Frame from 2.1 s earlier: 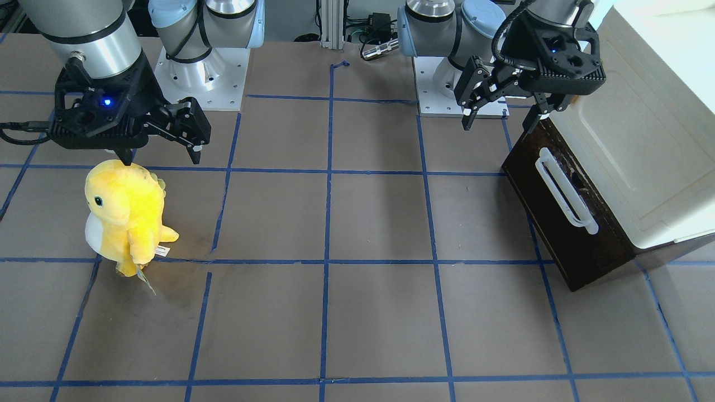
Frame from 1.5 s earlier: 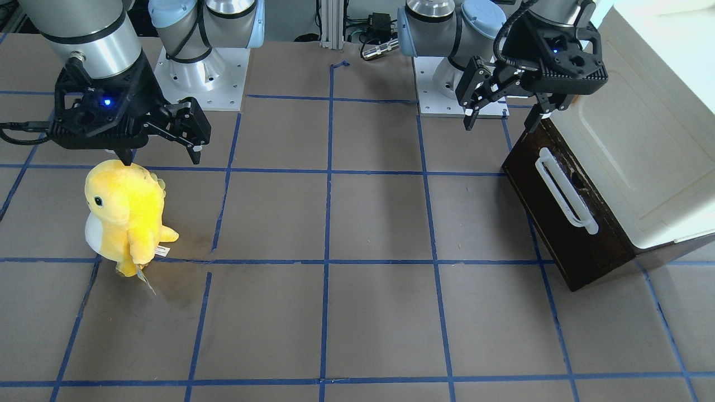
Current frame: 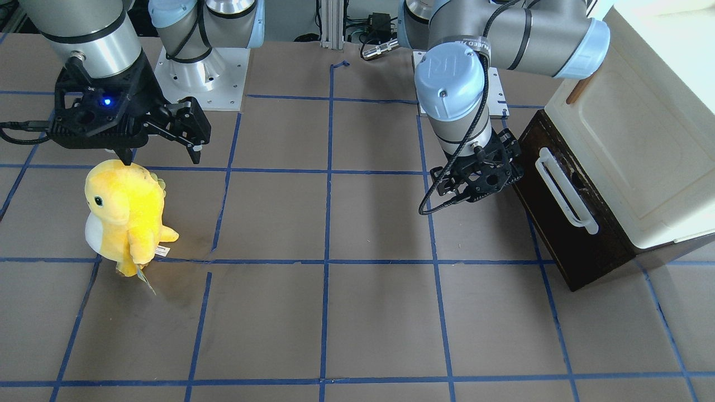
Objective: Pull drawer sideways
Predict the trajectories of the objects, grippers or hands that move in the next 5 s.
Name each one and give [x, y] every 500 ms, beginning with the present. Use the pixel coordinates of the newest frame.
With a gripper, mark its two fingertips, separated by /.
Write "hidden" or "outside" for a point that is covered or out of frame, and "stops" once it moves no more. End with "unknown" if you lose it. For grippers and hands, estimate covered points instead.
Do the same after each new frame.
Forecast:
right gripper: [483, 198]/[521, 168] [507, 192]/[535, 157] [531, 190]/[551, 156] [556, 196]/[572, 172] [564, 200]/[576, 180] [571, 203]/[580, 189] [571, 205]/[579, 191] [572, 206]/[578, 193] stops

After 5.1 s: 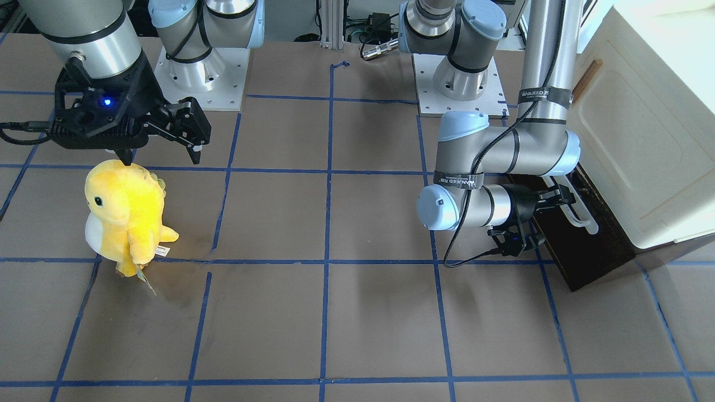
dark wooden drawer with white handle: [614, 190] [614, 190] [614, 190] [614, 190] [614, 192] [609, 193] [600, 195] [589, 197] [579, 200] [575, 201] [570, 202]
right gripper: [571, 207]/[575, 197] [570, 207]/[574, 197] [570, 207]/[573, 198] [569, 207]/[571, 199] [569, 207]/[570, 200] [562, 208]/[563, 200] [552, 209]/[552, 202] [540, 210]/[540, 203] [529, 211]/[529, 204] [525, 212]/[525, 205] [521, 212]/[521, 205]

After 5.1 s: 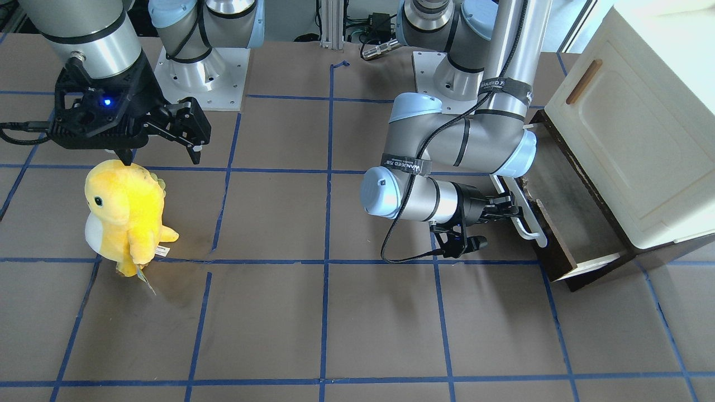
right gripper: [521, 212]/[521, 205] [519, 212]/[519, 205] [517, 212]/[517, 205] [515, 213]/[518, 205] [509, 214]/[526, 201] [504, 216]/[534, 197] [482, 181]/[540, 174] [477, 165]/[544, 163] [483, 162]/[547, 162] [486, 156]/[548, 157] [485, 147]/[546, 149]

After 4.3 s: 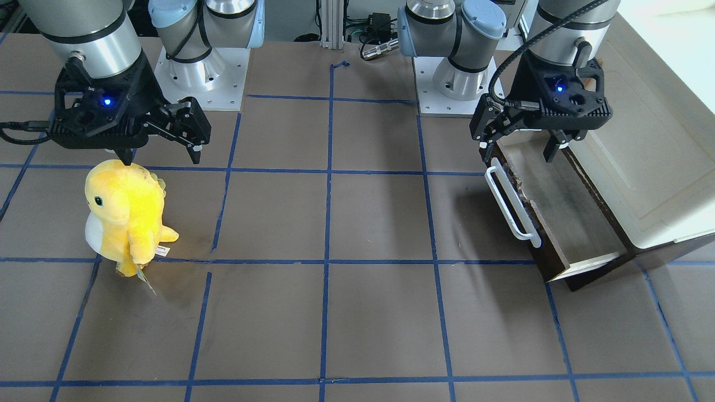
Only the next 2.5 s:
right gripper: [486, 161]/[549, 161] [485, 152]/[547, 153] [485, 142]/[546, 145] [484, 133]/[544, 136] [486, 139]/[549, 144] [488, 145]/[553, 151]

